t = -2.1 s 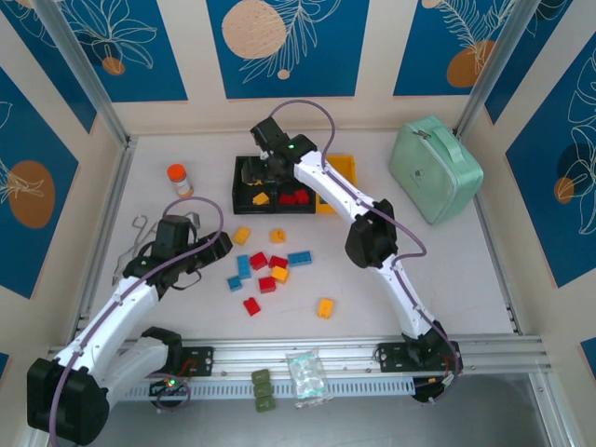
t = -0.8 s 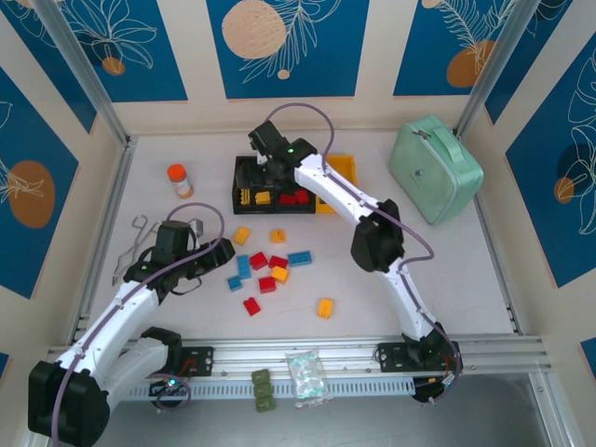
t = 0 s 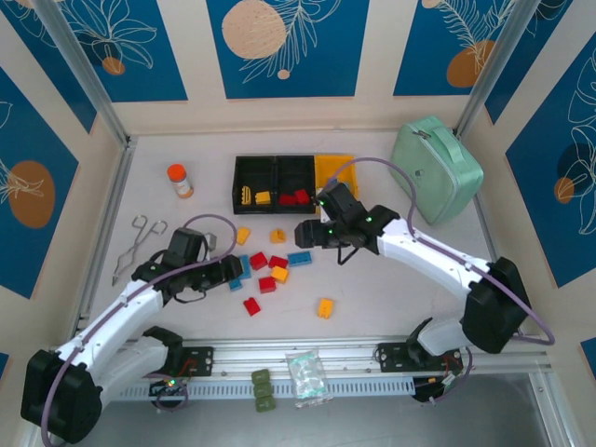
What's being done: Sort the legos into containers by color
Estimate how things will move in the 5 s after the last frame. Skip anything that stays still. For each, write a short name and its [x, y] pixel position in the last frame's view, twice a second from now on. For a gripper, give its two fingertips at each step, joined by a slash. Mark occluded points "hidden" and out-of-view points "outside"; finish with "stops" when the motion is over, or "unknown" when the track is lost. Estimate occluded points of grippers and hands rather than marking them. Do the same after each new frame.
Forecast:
small blue lego brick: [235, 283] hidden hidden hidden hidden hidden hidden [337, 198] hidden [337, 198] [337, 198]
robot's left gripper: [222, 277]/[240, 270] [224, 289]/[245, 282] [223, 292]/[242, 287] [223, 291]/[237, 288] [226, 278]/[237, 276] [250, 245]/[260, 244] [304, 215]/[313, 215] [333, 193]/[342, 194] [332, 188]/[349, 190] [300, 203]/[318, 207] [241, 252]/[261, 251]
robot's right gripper: [301, 238]/[323, 236] [306, 253]/[327, 252] [302, 256]/[323, 256] [300, 259]/[320, 260] [300, 260]/[320, 261] [323, 256]/[343, 259] [360, 259]/[379, 267] [362, 264]/[381, 273] [363, 266]/[382, 275] [345, 267]/[366, 274] [306, 251]/[332, 253]

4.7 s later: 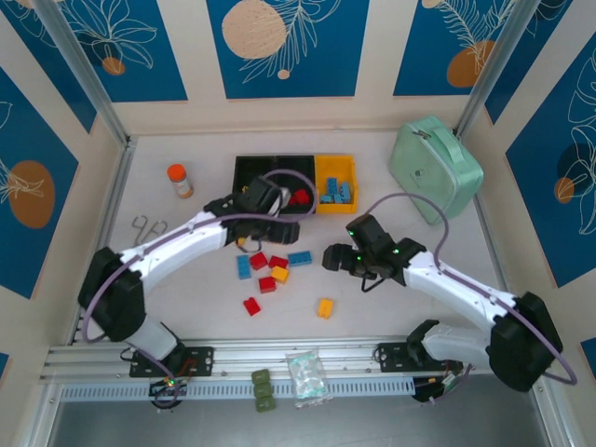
long blue lego brick: [299, 259] [299, 259] [301, 259] [305, 260] [313, 257] [321, 240] [326, 207] [331, 173] [332, 178] stops
robot's left gripper: [275, 229]/[294, 232] [232, 257]/[253, 256] [228, 263]/[249, 261] [232, 265]/[253, 261] [234, 265]/[254, 261] [236, 264]/[256, 260] [246, 258]/[264, 254] [250, 252]/[268, 249] [251, 251]/[269, 248] [246, 260]/[264, 258] [245, 281]/[262, 279]
robot's right gripper: [330, 261]/[354, 266] [293, 248]/[319, 248] [289, 254]/[314, 253] [299, 255]/[322, 254] [302, 254]/[321, 254] [318, 236]/[337, 237] [330, 179]/[348, 183] [327, 167]/[347, 172] [328, 171]/[351, 175] [325, 216]/[349, 218] [319, 286]/[345, 288]

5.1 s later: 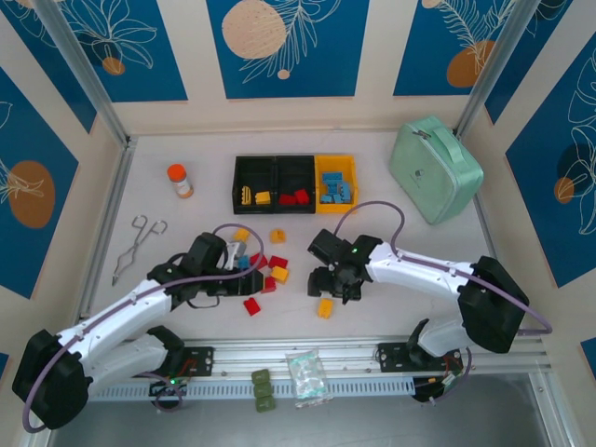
yellow lego brick: [325, 308] [325, 308] [302, 266] [280, 224] [261, 190] [259, 188] stops
robot's left gripper: [245, 284]/[262, 283] [245, 293]/[261, 292] [241, 288]/[258, 286] [227, 264]/[245, 258] [222, 262]/[239, 255] [221, 263]/[238, 255] [221, 265]/[238, 257] [223, 265]/[241, 257] [225, 239]/[246, 238] [235, 236]/[251, 237] [237, 234]/[246, 235]
robot's right gripper: [318, 292]/[343, 294] [322, 303]/[332, 303] [313, 273]/[322, 273] [280, 216]/[289, 216] [258, 181]/[266, 181] [251, 174]/[267, 175] [260, 182]/[277, 183] [294, 228]/[311, 227] [306, 259]/[322, 257] [312, 267]/[328, 266] [312, 267]/[328, 267]

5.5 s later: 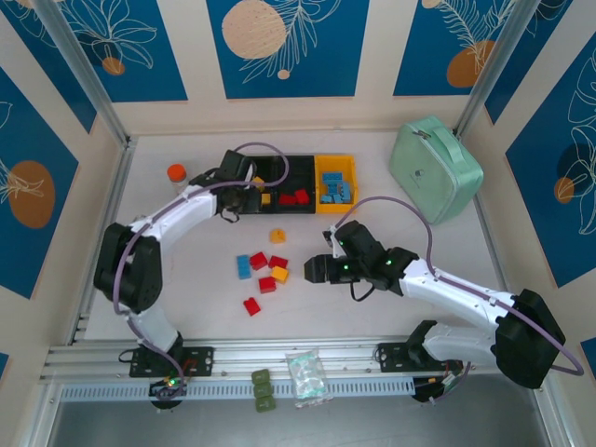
robot's left gripper: [246, 202]/[255, 202] [248, 193]/[259, 194] [240, 192]/[257, 193] [239, 218]/[256, 217] [263, 241]/[283, 239] [267, 237]/[288, 237] [275, 237]/[285, 238] [267, 220]/[277, 221] [240, 178]/[250, 177] [249, 172]/[259, 172] [248, 169]/[264, 169]
robot's right gripper: [307, 272]/[323, 271] [308, 270]/[324, 270] [309, 272]/[326, 272] [305, 266]/[322, 266] [310, 265]/[330, 265] [321, 269]/[342, 270] stops

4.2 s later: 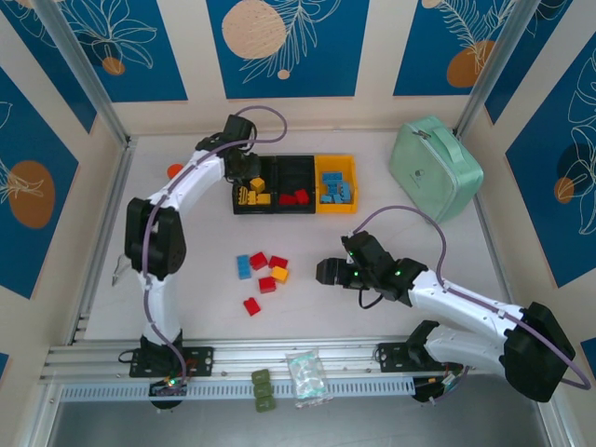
red lego brick: [258, 261] [258, 261] [258, 261] [258, 261] [258, 261] [258, 261] [258, 261] [256, 261] [266, 237] [285, 208] [290, 191]
robot's left gripper: [243, 171]/[253, 171] [251, 169]/[261, 169] [247, 173]/[262, 173] [239, 202]/[256, 202] [247, 240]/[267, 245] [249, 252]/[267, 264] [251, 254]/[266, 263] [254, 258]/[263, 264] [261, 238]/[269, 242] [284, 203]/[292, 206] [287, 182]/[295, 184]
robot's right gripper: [321, 272]/[342, 274] [320, 269]/[341, 271] [319, 268]/[340, 271] [318, 268]/[339, 270] [317, 269]/[338, 270] [318, 271]/[339, 272] [320, 273]/[340, 274] [323, 273]/[344, 275] [324, 272]/[344, 274] [330, 251]/[350, 254] [331, 246]/[351, 249]

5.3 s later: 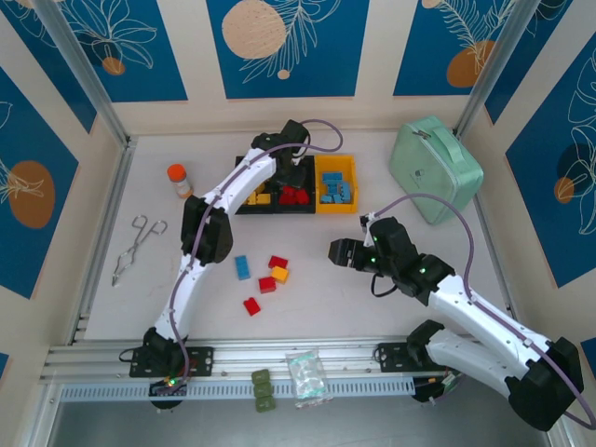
red lego brick: [277, 264] [277, 264] [277, 264] [277, 264] [277, 264] [283, 253] hidden hidden [297, 180] hidden [295, 177]
robot's left gripper: [284, 180]/[296, 184] [279, 183]/[294, 188] [260, 205]/[278, 209] [264, 245]/[288, 250] [267, 260]/[290, 266] [273, 256]/[286, 260] [287, 213]/[300, 216] [288, 186]/[300, 188] [292, 177]/[306, 179] [288, 180]/[306, 183] [268, 201]/[288, 204]
robot's right gripper: [333, 248]/[353, 251] [333, 250]/[353, 253] [326, 259]/[347, 261] [324, 260]/[345, 262] [326, 260]/[347, 263] [328, 262]/[348, 265] [329, 262]/[350, 265] [330, 263]/[350, 266] [331, 262]/[352, 266] [332, 261]/[352, 265] [324, 272]/[343, 273]

